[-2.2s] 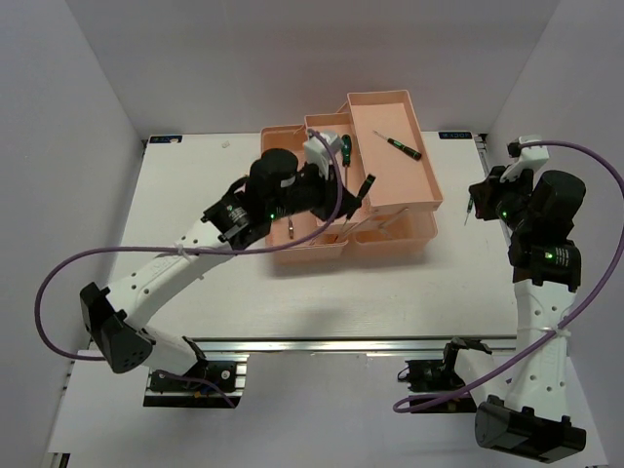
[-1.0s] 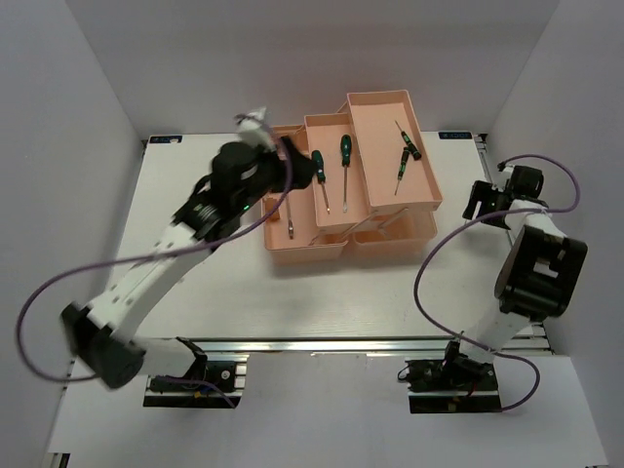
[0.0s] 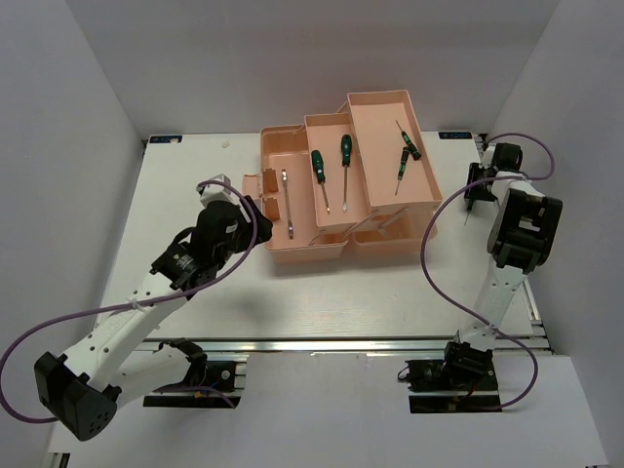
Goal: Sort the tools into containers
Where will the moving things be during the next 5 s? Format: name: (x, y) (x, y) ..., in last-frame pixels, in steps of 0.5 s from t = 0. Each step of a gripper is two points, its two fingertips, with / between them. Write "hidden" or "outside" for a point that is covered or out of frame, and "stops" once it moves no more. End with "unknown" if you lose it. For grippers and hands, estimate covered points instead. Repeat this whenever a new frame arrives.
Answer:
pink plastic toolbox: (349, 183) (349, 183) (349, 183) (349, 183) (349, 183) (349, 183) (349, 183) (348, 181) (343, 179) (328, 183) (317, 190)
small green-black precision screwdriver 1: (402, 170) (402, 170) (402, 170) (402, 170) (402, 170) (403, 170) (403, 171) (391, 170) (368, 168) (347, 173) (338, 183)
small green-black precision screwdriver 2: (470, 206) (469, 192) (468, 120) (399, 128) (384, 160) (384, 161) (384, 161) (371, 163) (347, 162) (326, 170) (316, 184)
small green-black precision screwdriver 3: (409, 142) (409, 142) (409, 142) (409, 142) (409, 142) (409, 142) (409, 142) (402, 141) (377, 137) (349, 141) (333, 150)
robot's left gripper: (246, 230)/(269, 222) (240, 231)/(263, 222) (241, 240)/(262, 231) (247, 237)/(269, 229) (253, 234)/(275, 228) (254, 235)/(276, 229) (256, 236)/(278, 230) (270, 197)/(292, 191) (307, 146)/(327, 137) (349, 112)/(364, 99) (354, 115)/(355, 115)
robot's right gripper: (467, 197)/(477, 198) (465, 201)/(465, 201) (470, 123)/(473, 123) (397, 122)/(403, 121) (434, 115)/(446, 115) (429, 187)/(447, 192) (419, 202)/(425, 204) (429, 192)/(430, 192) (422, 164)/(423, 163) (397, 149)/(398, 148) (378, 153)/(384, 149)

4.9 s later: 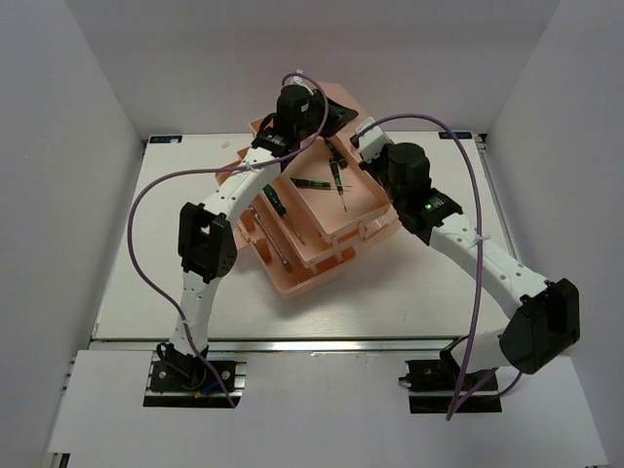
pink plastic toolbox: (317, 190) (321, 189) (320, 188) (315, 186) (318, 188) (304, 190) (303, 196) (305, 201) (309, 201) stops
small green-black precision screwdriver 1: (338, 183) (334, 184) (335, 186) (331, 189) (335, 186) (322, 198) hidden hidden hidden hidden hidden
small green-black precision screwdriver 2: (317, 184) (313, 183) (314, 183) (310, 188) (315, 185) (303, 195) hidden hidden hidden hidden hidden
small green-black precision screwdriver 3: (333, 150) (333, 151) (331, 152) (326, 156) (330, 154) (318, 162) hidden hidden hidden hidden hidden
robot's left gripper: (354, 114)/(355, 113) (348, 113)/(348, 113) (336, 115)/(340, 108) (295, 121)/(308, 106) (222, 196)/(222, 196) (213, 255)/(213, 255) (239, 225)/(244, 218) (249, 197)/(254, 189) (257, 176)/(262, 169) (208, 195)/(212, 190) (234, 230)/(235, 230)
robot's right gripper: (380, 152)/(384, 149) (453, 74)/(482, 69) (392, 165)/(399, 163) (371, 170)/(377, 167) (369, 172)/(376, 168) (359, 166)/(366, 161) (336, 187)/(343, 178) (338, 184)/(352, 169) (338, 168)/(357, 155) (326, 175)/(349, 169) (320, 173)/(344, 169)

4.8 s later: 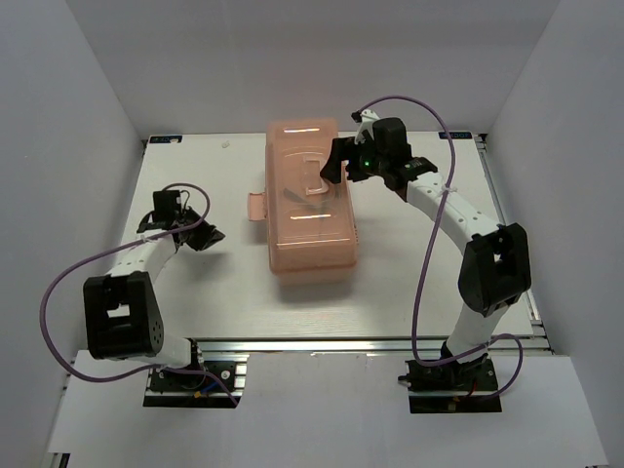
pink plastic toolbox: (311, 201) (311, 201) (311, 201) (314, 200) (320, 201) stops
robot's left gripper: (223, 236)/(223, 235) (258, 223)/(258, 223) (264, 203)/(264, 203) (273, 208)/(273, 208) (279, 211)/(279, 211) (281, 217)/(281, 217) (271, 204)/(271, 204) (277, 203)/(277, 203) (242, 220)/(242, 220) (262, 213)/(262, 213) (282, 214)/(282, 214)

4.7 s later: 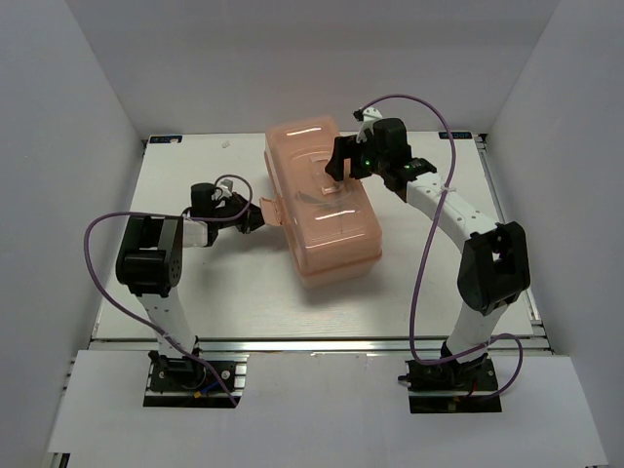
robot's left gripper: (275, 215)/(275, 215) (283, 209)/(283, 209) (285, 212)/(285, 212) (285, 210)/(285, 210) (280, 206)/(280, 206) (276, 206)/(276, 206) (275, 206)/(275, 206) (282, 191)/(282, 191) (283, 191)/(283, 191) (270, 178)/(270, 178) (272, 222)/(272, 222)

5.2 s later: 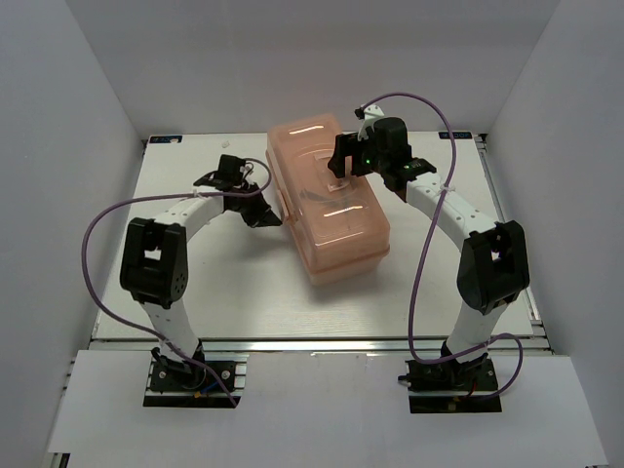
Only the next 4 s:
pink plastic toolbox: (328, 200) (328, 200) (325, 198) (309, 193) (282, 191) (272, 191) (272, 191) (257, 188) (233, 182)
robot's left gripper: (280, 222)/(280, 222) (283, 219)/(283, 219) (286, 216)/(286, 216) (231, 201)/(236, 196) (226, 221)/(233, 215) (226, 217)/(235, 210) (203, 217)/(217, 207) (186, 233)/(202, 220) (186, 239)/(205, 224)
robot's right gripper: (329, 165)/(354, 159) (329, 165)/(353, 159) (329, 164)/(352, 158) (306, 155)/(326, 145) (264, 152)/(284, 137) (304, 127)/(326, 112) (371, 221)/(371, 221) (329, 201)/(329, 201) (308, 213)/(323, 198)

